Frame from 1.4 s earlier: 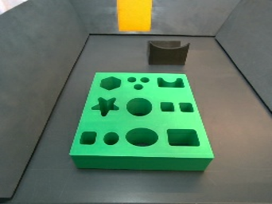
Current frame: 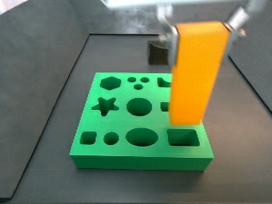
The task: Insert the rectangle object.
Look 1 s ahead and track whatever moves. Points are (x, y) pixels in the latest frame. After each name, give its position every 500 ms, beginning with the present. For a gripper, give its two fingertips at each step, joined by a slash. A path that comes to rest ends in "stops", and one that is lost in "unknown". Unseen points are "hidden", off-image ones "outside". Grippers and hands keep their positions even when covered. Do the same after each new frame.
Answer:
orange rectangular block: (196, 73) (198, 93) (192, 113)
robot gripper: (172, 65)/(224, 62) (175, 89)/(227, 86) (170, 109)/(215, 108)

